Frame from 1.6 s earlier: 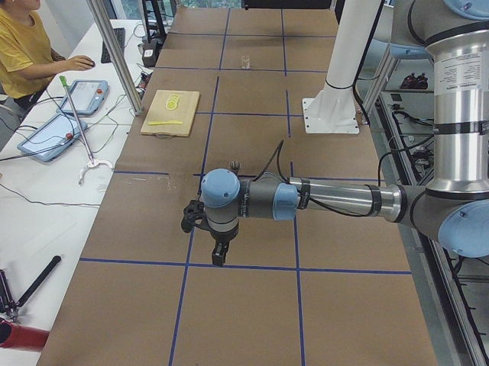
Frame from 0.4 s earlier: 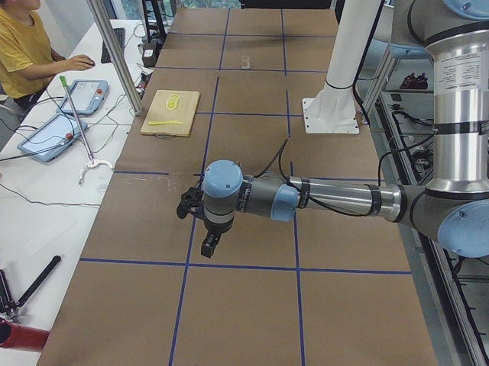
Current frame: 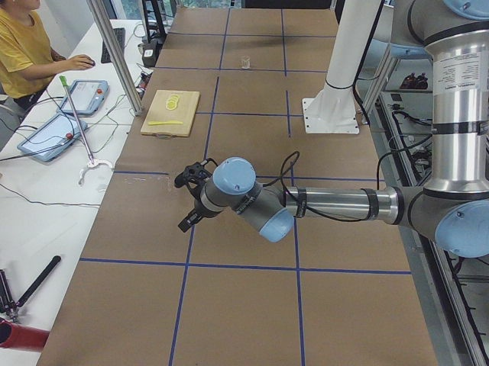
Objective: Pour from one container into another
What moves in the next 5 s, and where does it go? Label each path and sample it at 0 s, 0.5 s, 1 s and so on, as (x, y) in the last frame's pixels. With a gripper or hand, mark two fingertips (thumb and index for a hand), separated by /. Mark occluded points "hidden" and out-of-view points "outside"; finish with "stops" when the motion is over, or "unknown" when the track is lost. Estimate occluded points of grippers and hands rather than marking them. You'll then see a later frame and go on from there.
hand in image (person's left) on the right: outside outside outside outside outside (100, 34)/(107, 30) (109, 35)/(116, 33) (116, 37)/(122, 35) stops
robot's left gripper: (189, 231)/(208, 211) (181, 200)/(203, 185) (188, 164)/(204, 148) (207, 153)/(215, 135) (219, 160)/(224, 143) (228, 170)/(231, 153) (233, 175)/(237, 159) (235, 176)/(238, 161) (235, 180)/(238, 165) (234, 182)/(238, 167) (233, 179)/(235, 170)

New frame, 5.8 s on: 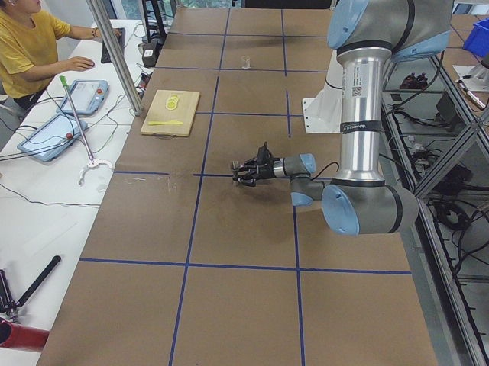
steel jigger: (235, 173) (235, 173) (236, 169) (237, 157) (238, 145) (237, 123) (236, 105) (234, 98) (231, 90) stops
hand in image (person's left) on the right: (115, 37)/(121, 34) (113, 37)/(119, 35) (112, 37)/(117, 36) (112, 37)/(117, 36) (112, 37)/(117, 36) (83, 50)/(87, 49) (60, 60)/(64, 59) outside outside outside outside
robot's left gripper: (233, 179)/(235, 171) (233, 179)/(235, 171) (233, 175)/(234, 171) (233, 166)/(234, 162) (236, 146)/(237, 143) (239, 127)/(242, 124) (233, 109)/(237, 108) (229, 94)/(233, 93) stops
robot's right gripper: (233, 7)/(230, 1) (233, 7)/(230, 1) (233, 7)/(230, 1) (233, 7)/(230, 1) (233, 7)/(230, 1) (232, 7)/(230, 0) (231, 6)/outside (228, 5)/outside (232, 15)/(231, 10) (238, 35)/(239, 29) (243, 40)/(242, 33)

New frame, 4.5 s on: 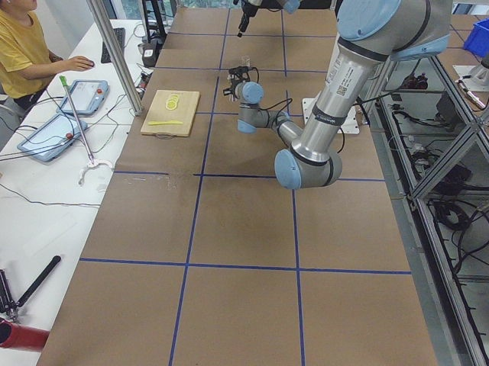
small clear glass beaker: (245, 63) (245, 63) (245, 63) (245, 63) (245, 63) (245, 63) (245, 63) (245, 63) (244, 62) (240, 58) (236, 55)
robot's right gripper: (237, 34)/(238, 27) (243, 40)/(242, 33) (240, 45)/(239, 38) (240, 53)/(240, 44) (243, 59)/(242, 49) (246, 65)/(245, 56) (245, 70)/(244, 60) (244, 69)/(243, 62) (243, 68)/(243, 62) (243, 67)/(242, 62) (240, 61)/(238, 56)

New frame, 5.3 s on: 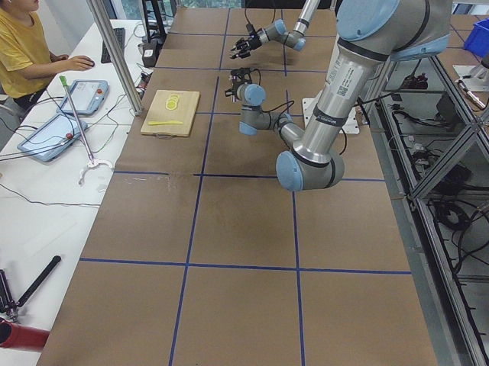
small clear glass beaker: (234, 53) (223, 48) (222, 48) (226, 52) (230, 56) (233, 60) stops
hand in image (person's right) on the left: (86, 59)/(95, 63) (86, 59)/(95, 63) (86, 59)/(95, 63) (85, 58)/(93, 62) (82, 58)/(90, 61) (80, 57)/(88, 60) (40, 34)/(40, 31) (11, 16)/(5, 9) (14, 16)/(10, 9) (21, 24)/(17, 18) (31, 45)/(32, 44)
robot's right gripper: (233, 59)/(232, 54) (219, 59)/(217, 53) (219, 50)/(217, 44) (227, 60)/(224, 53) (231, 68)/(229, 59) (231, 68)/(229, 58) (232, 68)/(230, 58) (232, 67)/(229, 57) stops

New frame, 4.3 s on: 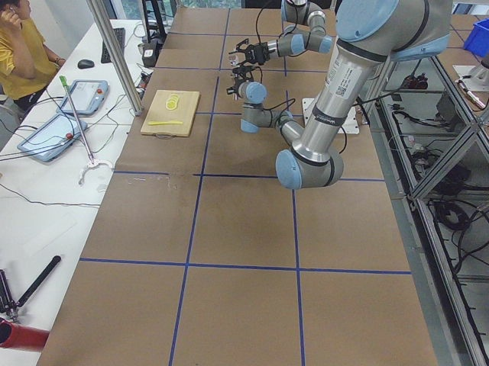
small clear glass beaker: (234, 59) (234, 59) (235, 59) (235, 59) (235, 59) (234, 59) (234, 56) (234, 52) (234, 49) stops
reacher stick with green handle: (83, 133) (83, 133) (83, 133) (83, 133) (69, 114) (49, 75) (60, 12) hidden hidden hidden hidden
hand in image (person's right) on the left: (17, 17)/(12, 9) (27, 37)/(27, 35) (38, 58)/(42, 60) (54, 72)/(58, 80) (53, 64)/(56, 73) (35, 49)/(40, 55) outside outside outside outside outside
hand in image (person's left) on the right: (61, 63)/(66, 62) (61, 64)/(66, 62) (61, 64)/(66, 63) (59, 65)/(64, 65) (60, 63)/(64, 64) (61, 56)/(65, 58) (49, 30)/(52, 35) (41, 20)/(45, 24) (46, 15)/(51, 18) (65, 14)/(70, 18) (80, 14)/(85, 18)
robot's right gripper: (231, 64)/(229, 54) (232, 64)/(230, 54) (233, 64)/(230, 53) (233, 63)/(230, 53) (233, 63)/(230, 53) (232, 63)/(230, 53) (232, 62)/(230, 52) (231, 61)/(229, 50) (232, 56)/(229, 46) stops

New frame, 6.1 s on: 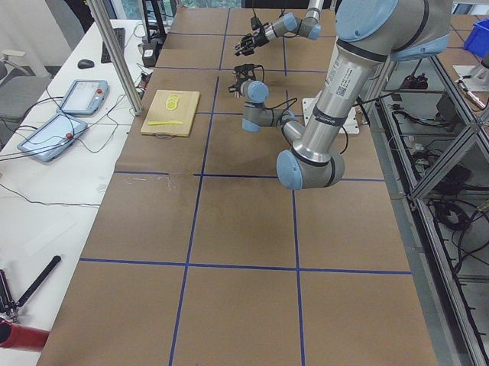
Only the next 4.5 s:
steel jigger: (238, 87) (238, 87) (239, 88) (239, 88) (238, 95) (237, 101) (235, 115) (231, 137) (230, 156) (241, 168)
small clear glass beaker: (238, 49) (240, 54) (242, 59) stops
robot's left gripper: (236, 86)/(240, 85) (236, 86)/(240, 86) (237, 87)/(241, 87) (237, 88)/(241, 87) (238, 85)/(242, 84) (238, 90)/(242, 89) (239, 119)/(243, 117) (228, 140)/(232, 137) (226, 158)/(229, 155) (237, 170)/(239, 166)

